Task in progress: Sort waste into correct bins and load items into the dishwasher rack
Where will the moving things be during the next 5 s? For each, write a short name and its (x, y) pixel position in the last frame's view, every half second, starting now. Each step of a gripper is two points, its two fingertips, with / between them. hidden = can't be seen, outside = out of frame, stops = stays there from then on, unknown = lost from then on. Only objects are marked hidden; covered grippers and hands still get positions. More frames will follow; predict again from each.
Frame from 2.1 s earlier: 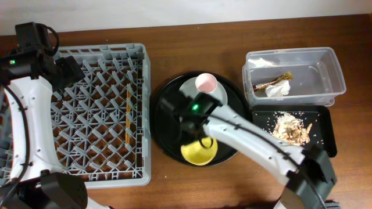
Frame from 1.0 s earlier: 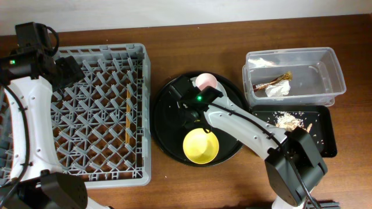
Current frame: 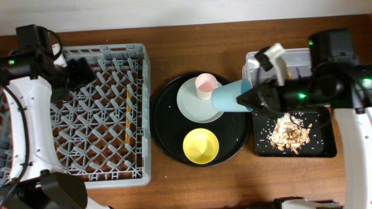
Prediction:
light blue cup: (233, 97) (221, 101) (213, 101) (209, 99) (208, 98) (184, 88) (124, 76) (88, 83) (91, 84) (94, 86) (97, 88)
robot's left gripper: (76, 91)/(100, 76) (179, 92)/(189, 96) (200, 103)/(207, 110) (204, 105)/(209, 112) (203, 105)/(207, 112) (191, 100)/(197, 105) (101, 82)/(120, 79) (80, 91)/(98, 85) (86, 91)/(103, 85) (84, 95)/(110, 85) (105, 83)/(126, 73)
robot's right gripper: (239, 101)/(239, 101) (230, 111)/(230, 111) (229, 108)/(229, 108) (224, 107)/(224, 107) (224, 108)/(223, 107) (227, 117)/(224, 100) (233, 121)/(242, 106) (242, 125)/(257, 110) (251, 128)/(270, 111) stops

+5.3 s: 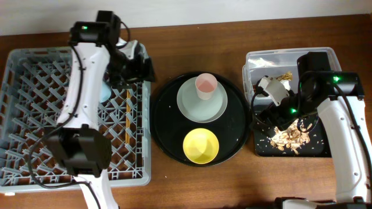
pink cup: (206, 86) (206, 86) hidden hidden hidden hidden hidden (240, 62) (214, 80) (197, 83) (196, 75)
robot's left gripper: (135, 87)/(159, 81) (121, 86)/(148, 79) (91, 89)/(119, 80) (91, 89)/(119, 80) (91, 89)/(119, 80) (91, 89)/(119, 80) (91, 89)/(119, 80) (94, 85)/(121, 75) (169, 72)/(176, 67) (196, 79)/(199, 77) (194, 82)/(200, 81)
robot's right gripper: (252, 128)/(270, 111) (241, 100)/(259, 80) (198, 100)/(220, 84) (192, 94)/(209, 86) (192, 94)/(204, 88) (195, 94)/(198, 91) (202, 96)/(202, 96) (244, 66)/(244, 66) (222, 87)/(222, 87) (209, 87)/(209, 87) (208, 69)/(208, 68)

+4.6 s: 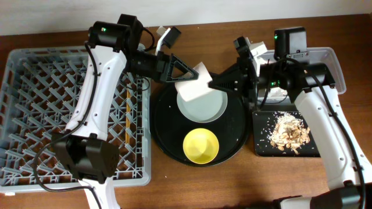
pink cup: (195, 82) (196, 73) (196, 70) (195, 71) (193, 74) (186, 76) (144, 84) (110, 95) (109, 117) stops
robot's left gripper: (195, 78)/(198, 76) (192, 83)/(200, 83) (180, 78)/(188, 77) (186, 80)/(192, 80) (195, 80)/(200, 80) (193, 81)/(198, 83) (154, 85)/(168, 86) (99, 106)/(119, 103) (98, 121)/(117, 117) (92, 120)/(122, 114) (62, 113)/(94, 101)
robot's right gripper: (209, 83)/(209, 83) (208, 70)/(208, 70) (206, 74)/(206, 74) (206, 74)/(206, 74) (205, 77)/(205, 77) (209, 77)/(209, 76) (224, 71)/(223, 68) (230, 70)/(250, 72) (239, 68)/(263, 71) stops

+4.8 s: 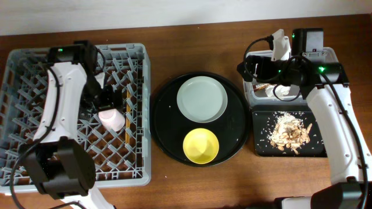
yellow bowl: (201, 146) (201, 146) (201, 146) (201, 146) (201, 146) (201, 146) (199, 142) (189, 117) (177, 93) (158, 84) (139, 75)
robot's left gripper: (91, 119)/(121, 112) (24, 132)/(53, 108) (98, 110)/(114, 103) (186, 128)/(197, 131) (210, 143)/(218, 147) (214, 151)/(219, 153) (211, 154)/(215, 156) (212, 154)/(212, 154) (189, 91)/(189, 91) (142, 46)/(142, 46) (125, 58)/(125, 58)
robot's right gripper: (239, 68)/(263, 71) (233, 67)/(252, 78) (239, 65)/(259, 80) stops

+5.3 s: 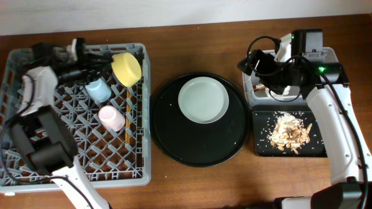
yellow bowl: (126, 69) (126, 76) stops
pale grey plate: (203, 100) (203, 100) (203, 100) (203, 100) (203, 100) (195, 102) (174, 109) (106, 99) (116, 100) (120, 100) (121, 102)
robot's left gripper: (112, 65)/(112, 60) (85, 77)/(88, 60) (156, 77)/(159, 76) (184, 104)/(194, 106) (180, 107)/(192, 108) (182, 115)/(182, 115) (147, 106)/(147, 106) (85, 115)/(85, 115) (99, 115)/(99, 115) (102, 115)/(117, 107) (107, 91)/(142, 86)

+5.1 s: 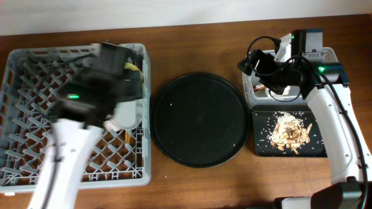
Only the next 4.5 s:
pale grey plate: (121, 103) (124, 102) (129, 106) stops
robot's left gripper: (99, 86)/(135, 82) (108, 105)/(125, 103) (118, 101)/(129, 100) (88, 93)/(119, 88) (78, 91)/(111, 85) stops
robot's right gripper: (239, 65)/(260, 80) (239, 65)/(260, 80) (239, 65)/(260, 80) (239, 65)/(260, 80) (239, 65)/(260, 80) (256, 60)/(282, 73) (314, 100)/(365, 94) (276, 116)/(313, 111) (256, 126)/(286, 122) (256, 127)/(286, 121)

